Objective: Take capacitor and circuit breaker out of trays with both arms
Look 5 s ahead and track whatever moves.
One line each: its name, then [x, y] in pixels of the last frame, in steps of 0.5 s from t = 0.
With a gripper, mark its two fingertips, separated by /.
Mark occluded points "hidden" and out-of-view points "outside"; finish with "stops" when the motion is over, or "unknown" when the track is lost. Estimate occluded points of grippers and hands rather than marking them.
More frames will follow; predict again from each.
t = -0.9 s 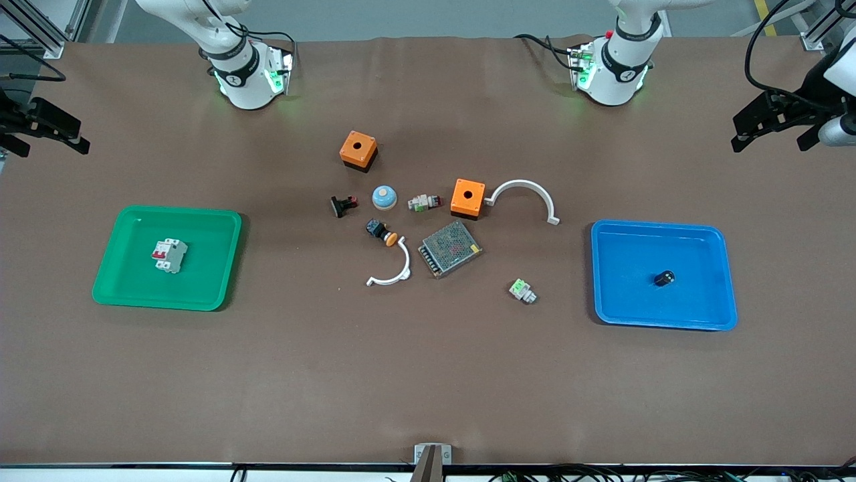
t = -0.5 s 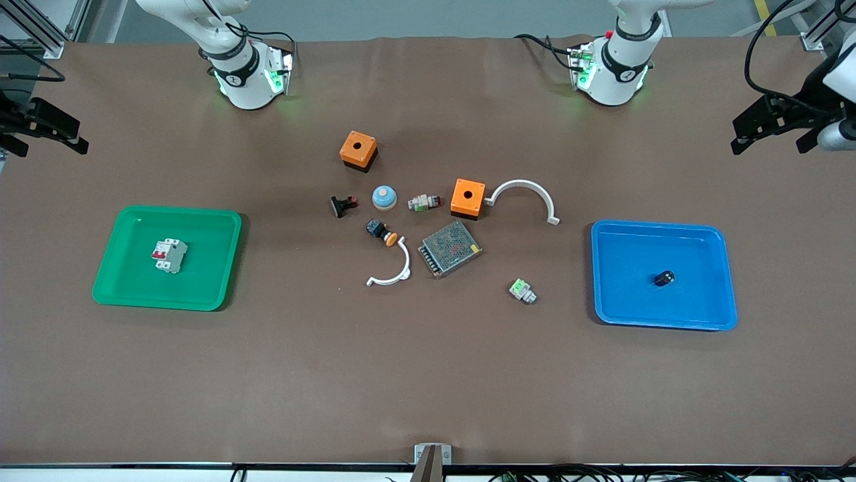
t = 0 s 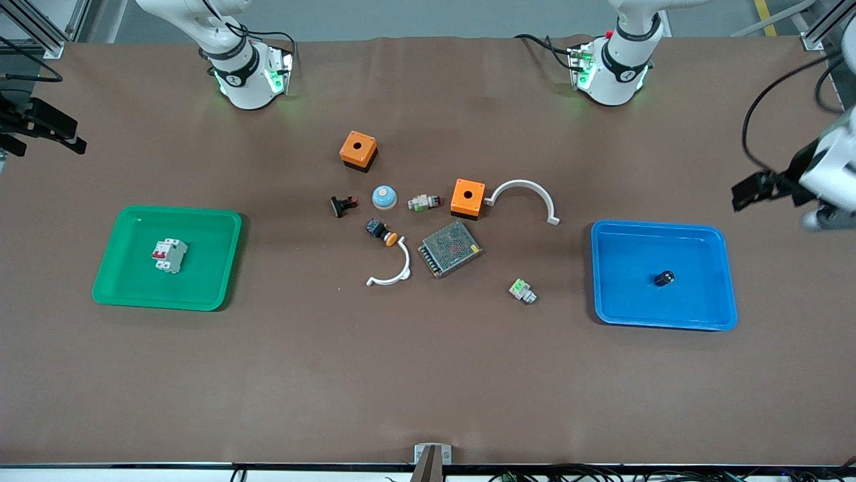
white circuit breaker with red switches: [169, 256] [169, 256] [169, 256] [169, 256] [169, 256] [169, 256] [178, 255] [250, 262] [308, 261] [340, 259] [342, 258]
small black capacitor: [663, 278] [663, 278] [663, 278] [663, 278] [663, 278] [663, 279] [663, 280] [616, 263] [588, 266] [569, 278] [563, 289]
robot's left gripper: [736, 206]/[791, 202] [697, 259]/[738, 250] [661, 279]/[693, 266] [654, 277]/[679, 267] [653, 278]/[673, 271] [657, 282]/[669, 277] [657, 286]/[668, 281] [612, 266]/[624, 260] [578, 263]/[589, 257] [560, 281]/[571, 275] [560, 296]/[571, 290]
robot's right gripper: [27, 152]/[83, 149] [33, 155]/[87, 153] [71, 236]/[116, 238] [101, 252]/[139, 257] [138, 251]/[171, 256] [158, 253]/[184, 257] [171, 251]/[185, 252] [242, 257]/[257, 258] [322, 254]/[336, 257] [339, 255]/[352, 257] [327, 259]/[355, 264]

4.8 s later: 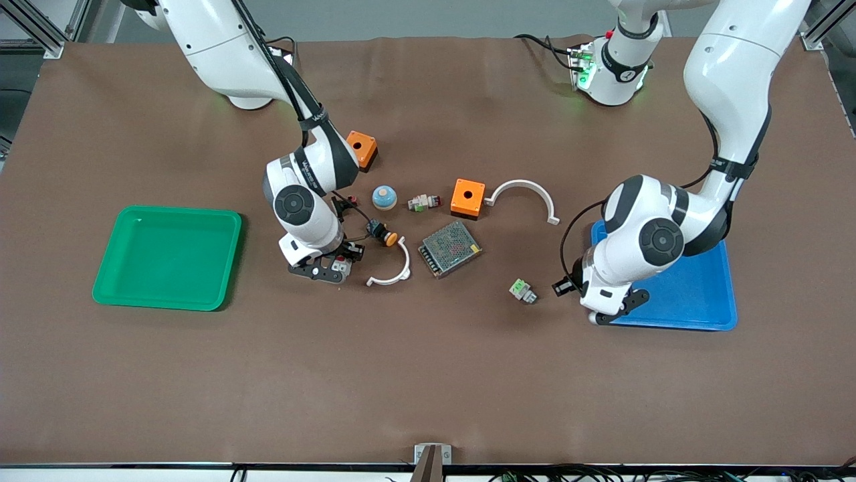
robot's left gripper: [557, 289]/[568, 283] [565, 300]/[577, 294] [565, 300]/[576, 294] [561, 297]/[572, 291] [554, 304]/[578, 292] [575, 311]/[612, 295] [646, 301]/[691, 290] [747, 261]/[805, 255] [753, 183]/[817, 182] [739, 149]/[800, 147] [729, 147]/[788, 146]
robot's right gripper: [336, 255]/[353, 258] [309, 262]/[344, 270] [214, 266]/[256, 271] [132, 250]/[178, 253] [83, 251]/[132, 256] [74, 248]/[124, 253] [66, 245]/[116, 250] [59, 215]/[109, 218] [48, 183]/[99, 185] [49, 166]/[101, 167] [56, 167]/[108, 167]

